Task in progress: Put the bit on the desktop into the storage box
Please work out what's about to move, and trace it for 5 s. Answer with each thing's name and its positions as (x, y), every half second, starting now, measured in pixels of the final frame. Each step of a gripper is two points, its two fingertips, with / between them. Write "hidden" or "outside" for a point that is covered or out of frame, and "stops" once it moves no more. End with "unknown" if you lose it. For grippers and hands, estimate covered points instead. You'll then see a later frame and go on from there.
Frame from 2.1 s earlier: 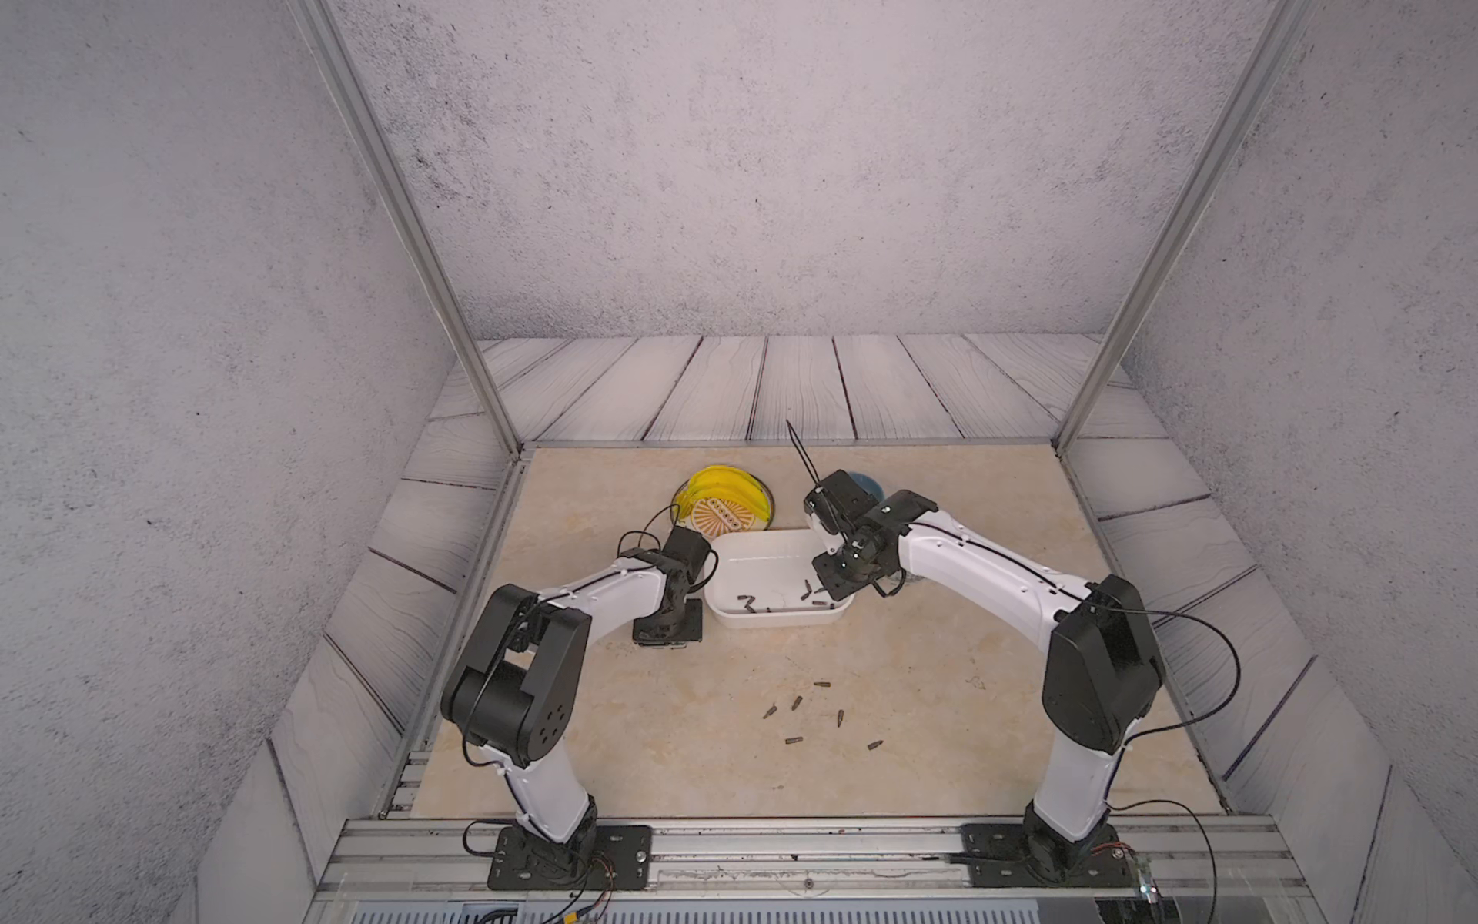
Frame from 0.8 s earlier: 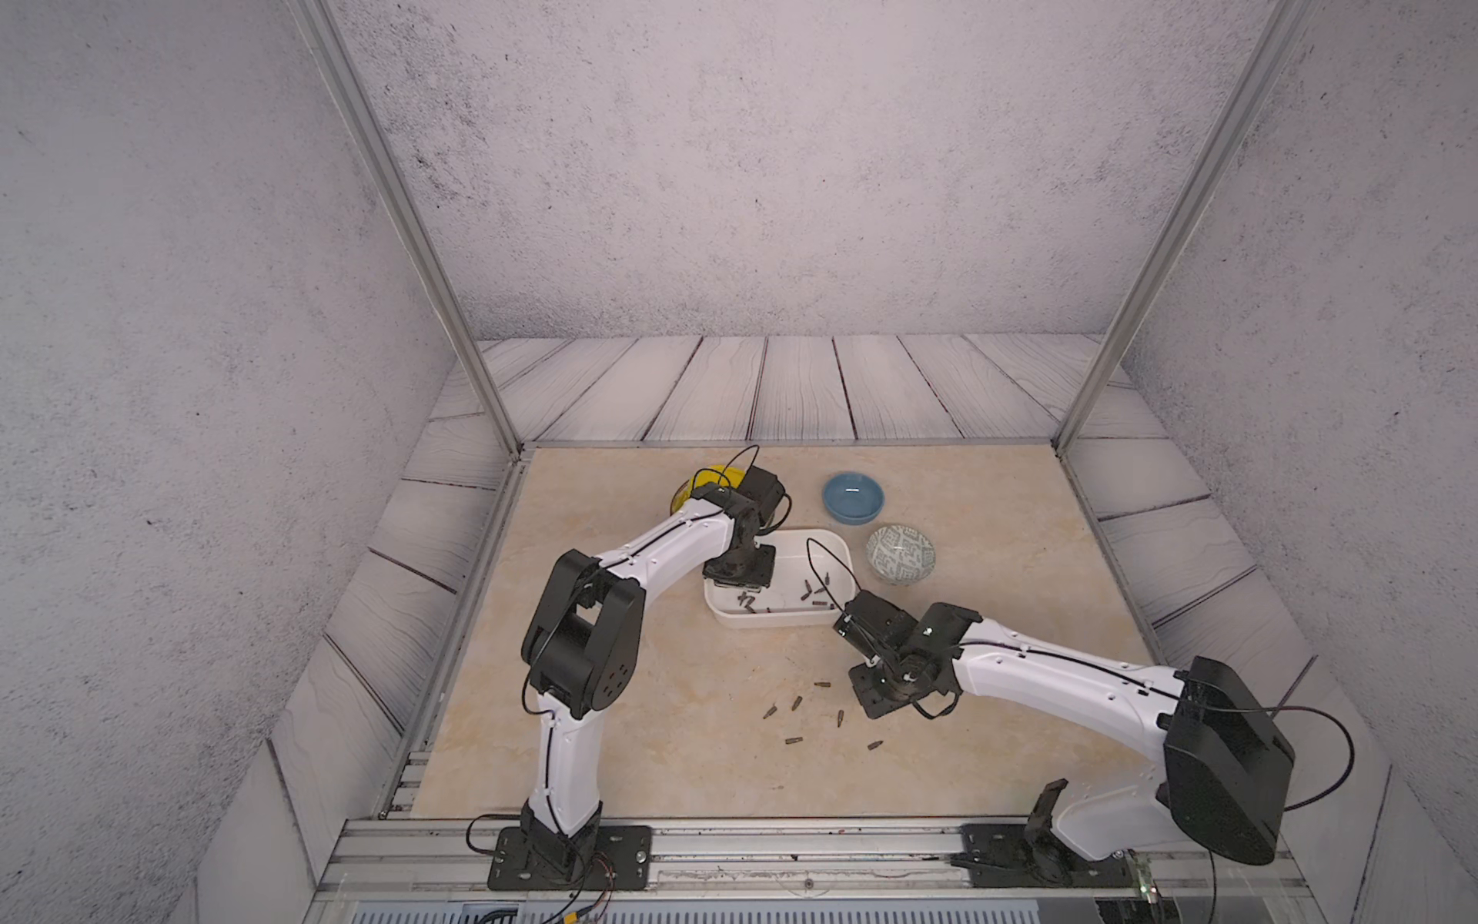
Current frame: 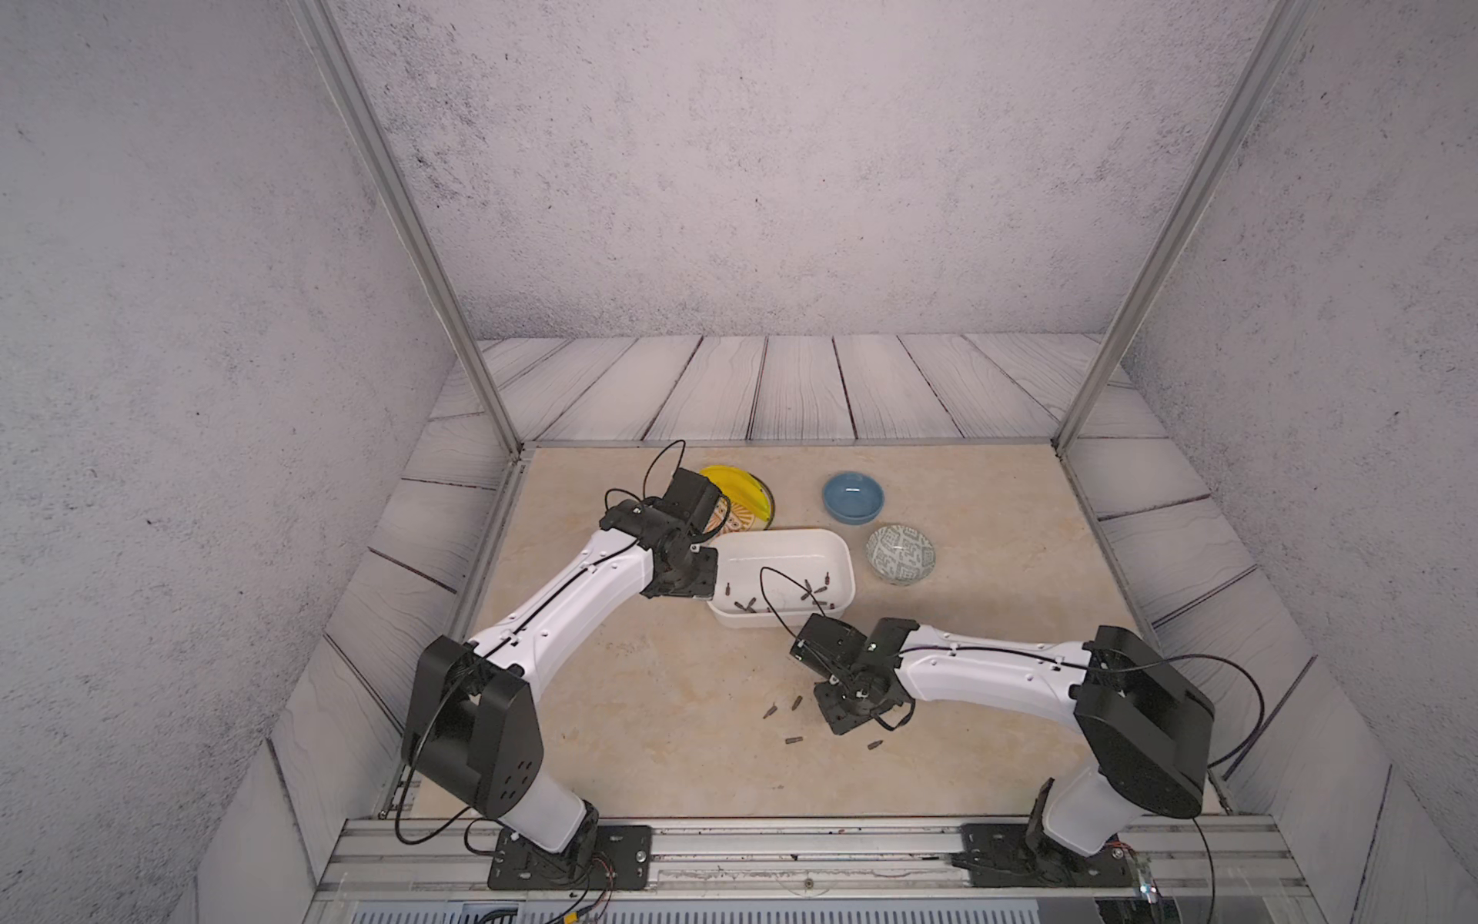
robot's left gripper: (674, 583)/(705, 586) (664, 612)/(695, 615) (660, 620)/(691, 623) (655, 634)/(687, 636) (663, 655)/(694, 658) (689, 672)/(720, 676) (731, 686)/(760, 695) (761, 727)/(788, 744) (778, 732)/(802, 752) stops
robot's right gripper: (834, 716)/(856, 705) (831, 722)/(852, 712) (830, 721)/(842, 716) (833, 719)/(836, 718) (836, 666)/(839, 665) (818, 563)/(821, 562) (805, 592)/(827, 584) (861, 550)/(888, 545) (884, 565)/(911, 560) stops

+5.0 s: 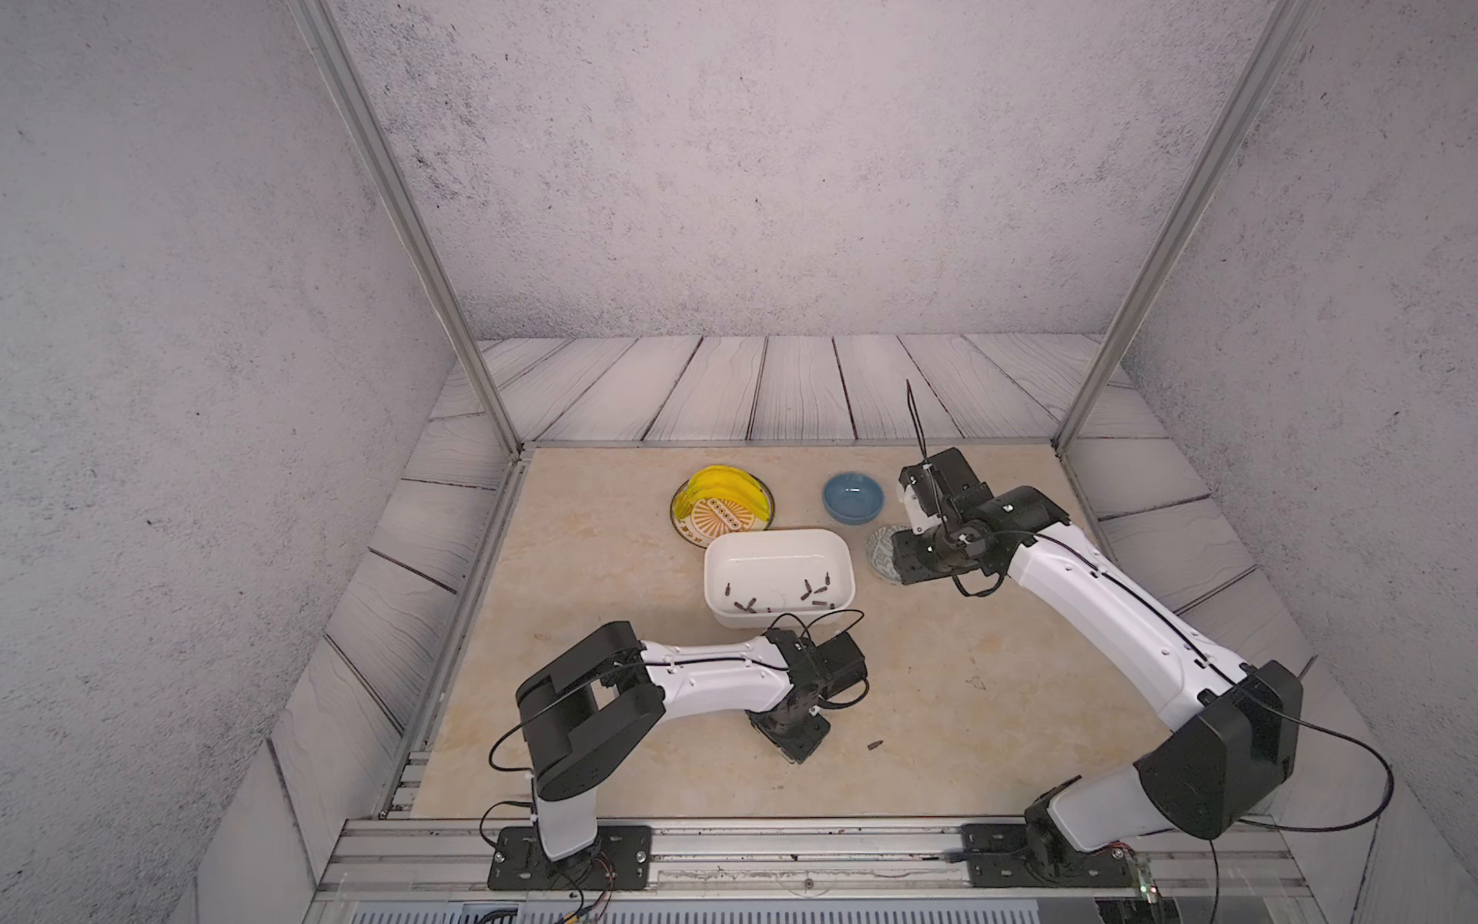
robot's left gripper: (780, 735)/(797, 751) (784, 737)/(795, 748) (790, 743)/(794, 747) (790, 741)/(793, 744) (778, 649)/(781, 651) (770, 562)/(773, 563) (757, 568)/(786, 580) (670, 556)/(713, 565) (636, 613)/(682, 621) (631, 629)/(677, 636) (633, 632)/(679, 639)
robot's right gripper: (894, 565)/(922, 560) (901, 578)/(929, 573) (909, 598)/(937, 595) (916, 620)/(944, 618) (918, 635)/(946, 633) (893, 690)/(919, 685) (866, 715)/(890, 705) (829, 690)/(851, 677) (820, 693)/(841, 679) stops

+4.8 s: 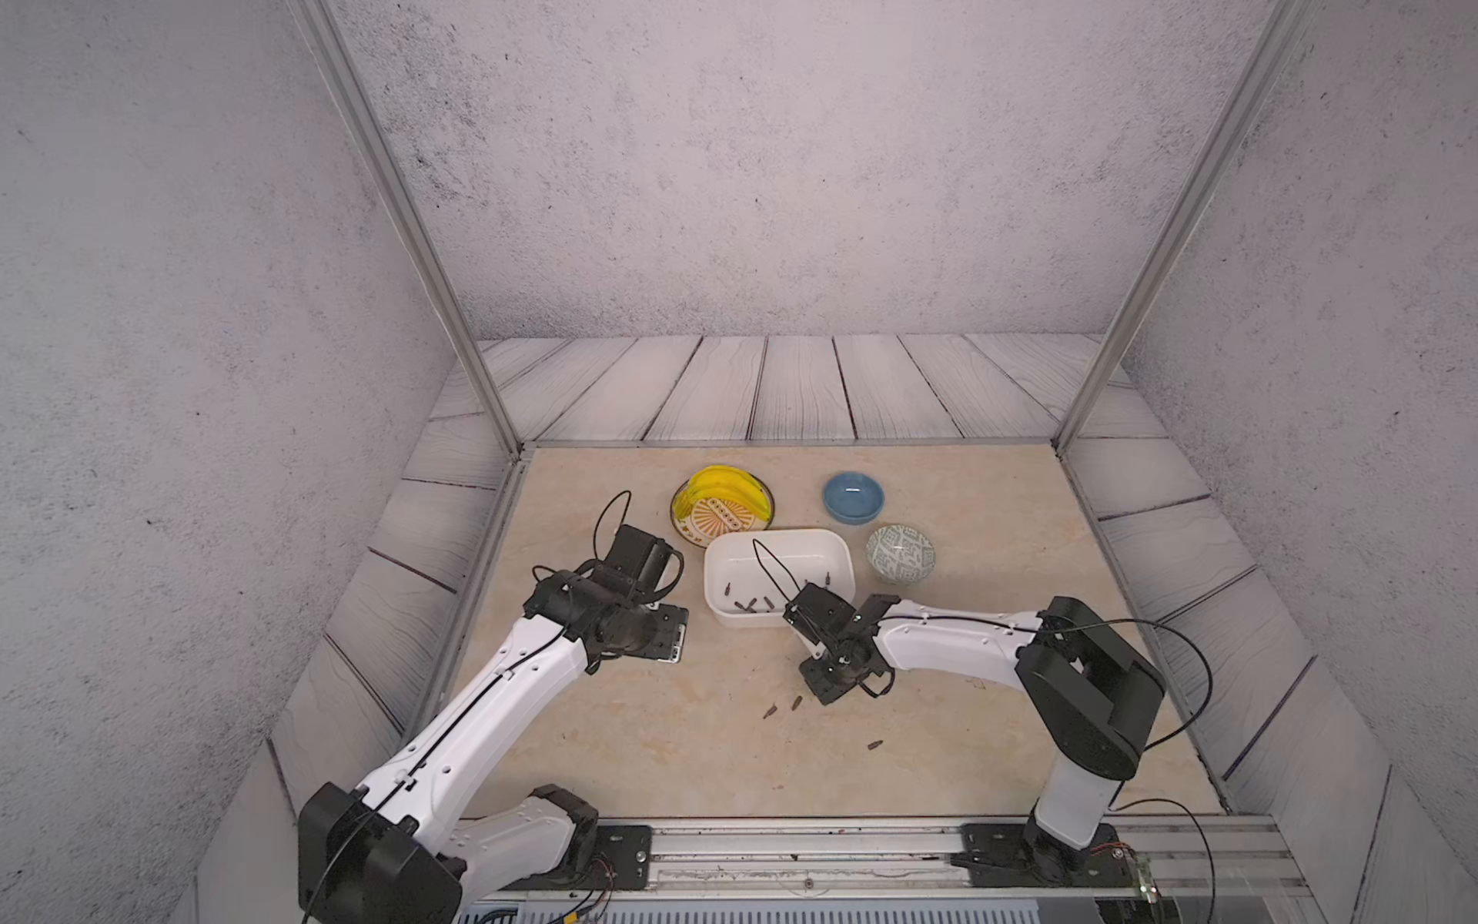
robot's left gripper: (632, 631)/(678, 638) (634, 634)/(680, 640) (639, 637)/(684, 643) (657, 670)/(700, 679) (711, 696)/(750, 714) (745, 698)/(777, 715) (760, 701)/(783, 717) (766, 705)/(781, 715) (769, 707)/(780, 715) (773, 709)/(777, 712) (766, 704)/(770, 706)
robot's right gripper: (819, 687)/(832, 678) (820, 687)/(826, 682) (824, 687)/(827, 686) (816, 582)/(818, 581) (811, 590)/(812, 589) (820, 595)/(835, 586) (854, 561)/(870, 554) (860, 568)/(876, 560) (866, 565)/(882, 558) (872, 568)/(888, 561) (899, 600)/(922, 593)

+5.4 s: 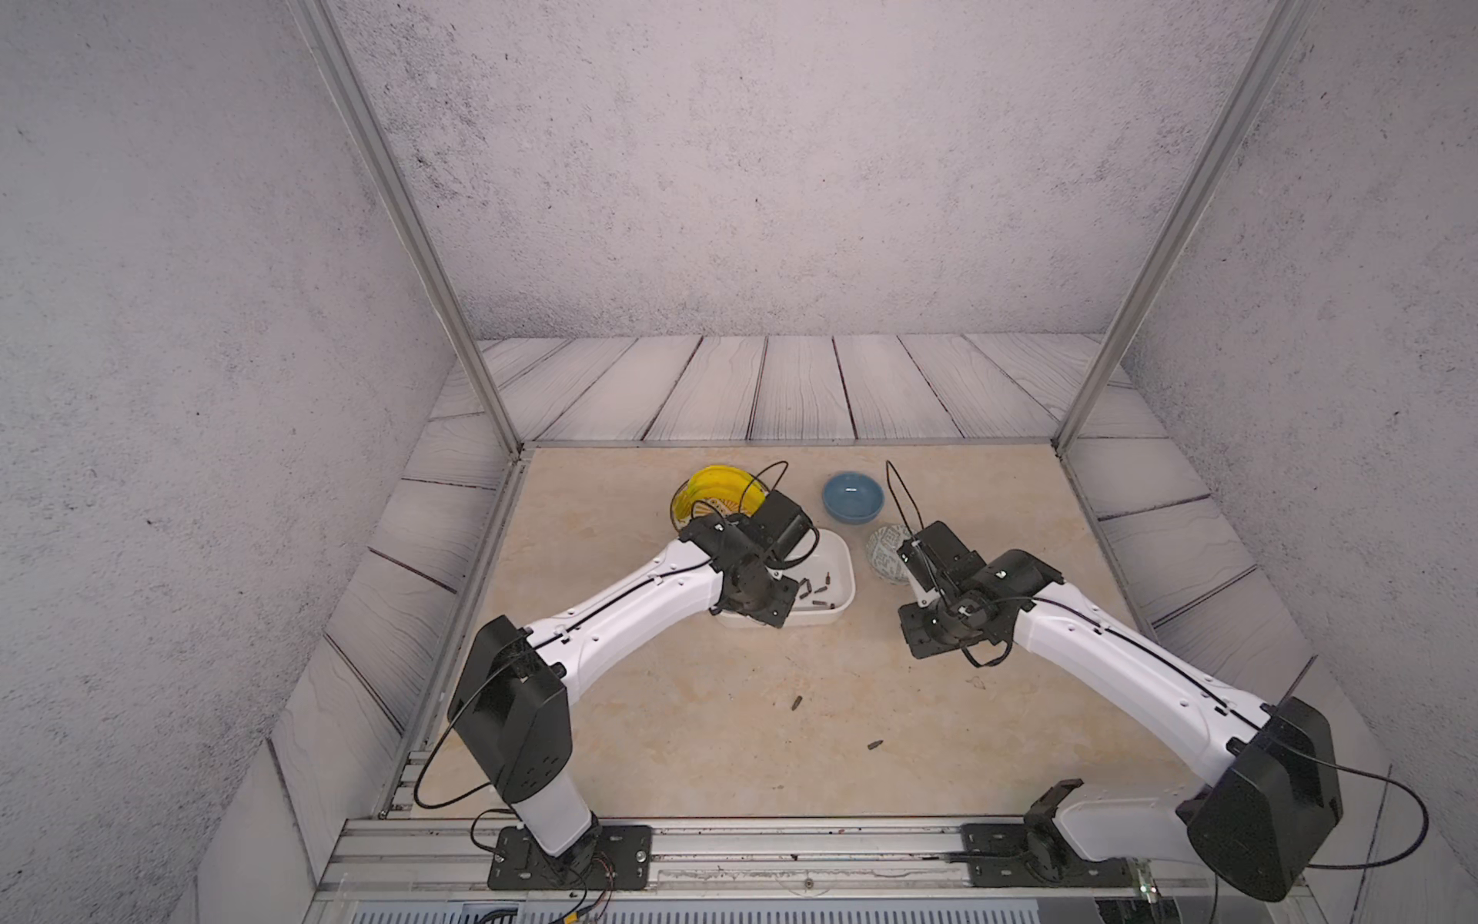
robot's left gripper: (765, 605)/(768, 607) (750, 582)/(777, 593) (730, 565)/(766, 578) (710, 594)/(747, 607) (706, 596)/(744, 609) (702, 597)/(740, 610) (697, 602)/(734, 614) (695, 607)/(733, 619) (695, 607)/(732, 619) (682, 625)/(721, 637) (673, 663)/(711, 673)
robot's right gripper: (909, 639)/(933, 634) (875, 697)/(898, 689) (863, 737)/(886, 727) (868, 753)/(896, 739) (877, 761)/(906, 748) (871, 756)/(899, 742) (865, 744)/(887, 733) (865, 748)/(884, 739) (866, 753)/(880, 746) stops

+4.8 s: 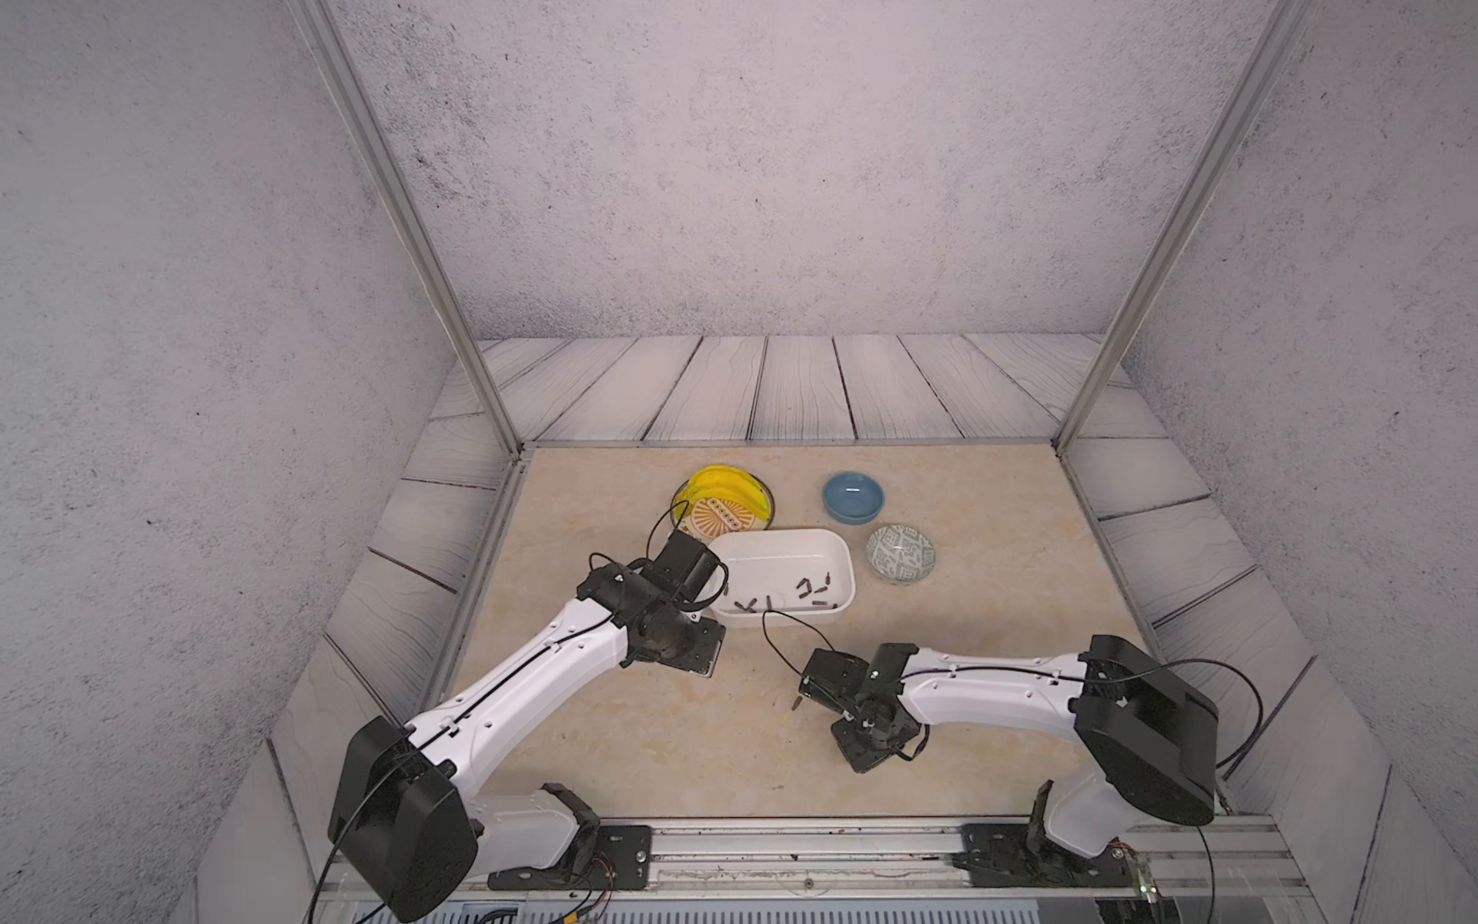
small dark metal bit: hidden hidden hidden (861, 668) (877, 696) stops
robot's left gripper: (675, 647)/(714, 658) (676, 666)/(715, 676) (690, 691)/(727, 702) (713, 698)/(749, 710) (728, 693)/(764, 706) (777, 681)/(809, 697) (782, 691)/(804, 705) (792, 692)/(810, 703) (793, 694)/(807, 703) stops
robot's right gripper: (868, 751)/(873, 748) (874, 744)/(877, 743) (861, 632)/(864, 632) (832, 589)/(833, 589) (854, 595)/(881, 585) (914, 664)/(945, 657) (931, 658)/(963, 655) (934, 656)/(966, 654) (937, 657)/(968, 654) (937, 655)/(968, 653) (929, 674)/(958, 674)

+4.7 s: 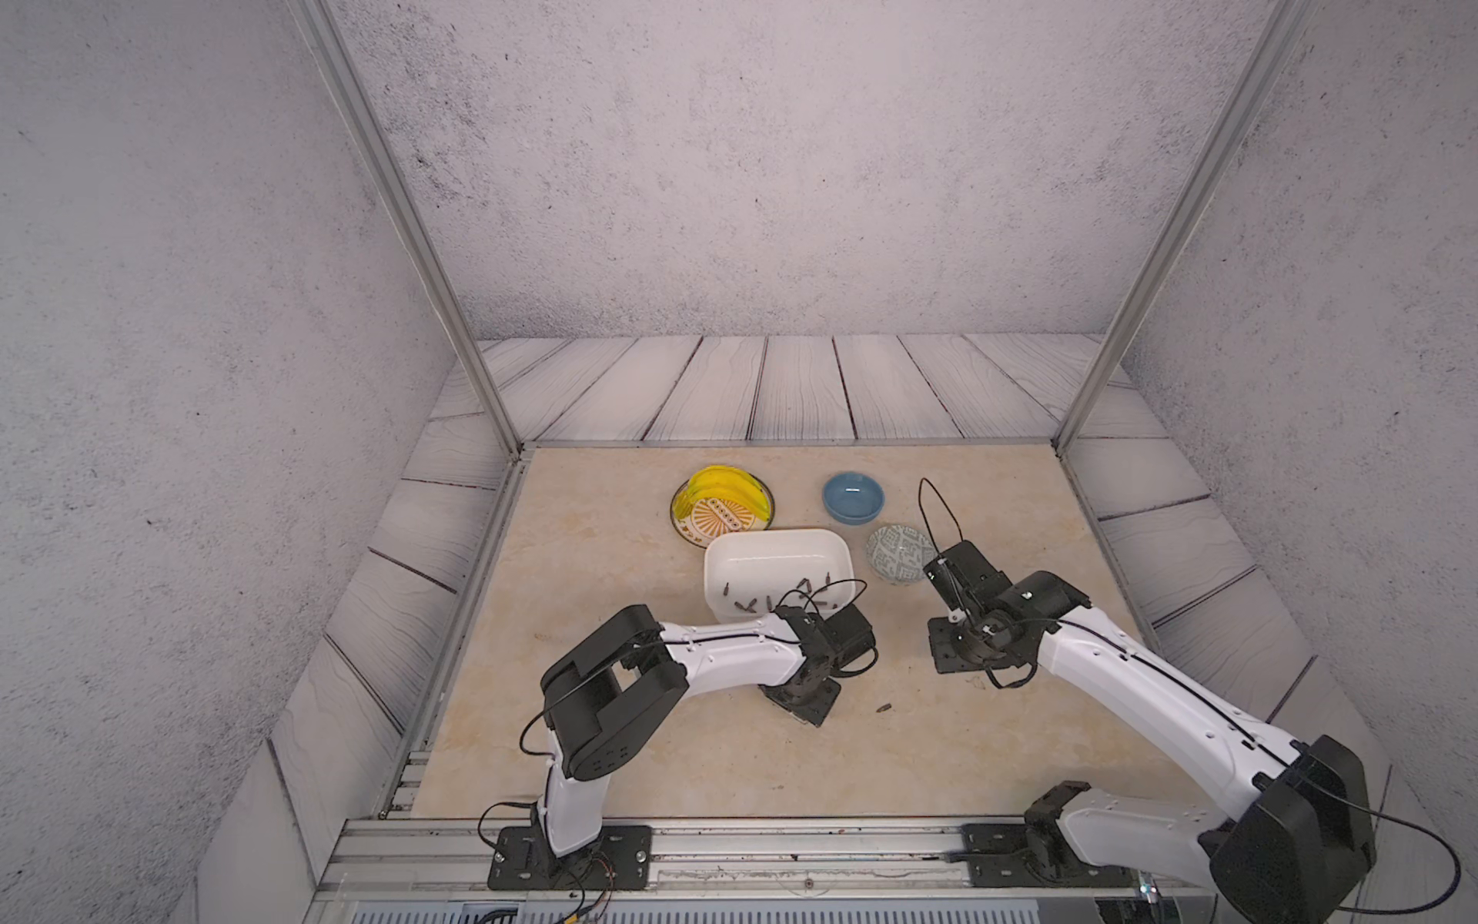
robot's left gripper: (794, 703)/(803, 708) (798, 704)/(800, 706) (793, 666)/(796, 668) (779, 573)/(782, 574) (770, 582)/(793, 592) (742, 567)/(772, 579) (723, 588)/(753, 600) (716, 594)/(746, 606) (702, 589)/(737, 601) (686, 592)/(724, 603) (663, 601)/(704, 611)
robot's right gripper: (938, 654)/(969, 652) (930, 684)/(958, 685) (928, 688)/(957, 690) (900, 703)/(928, 701) (887, 729)/(916, 723) (883, 717)/(911, 711) (878, 708)/(900, 702) (877, 710)/(889, 707) (880, 708)/(884, 707) (882, 708)/(885, 707) (869, 638)/(872, 637)

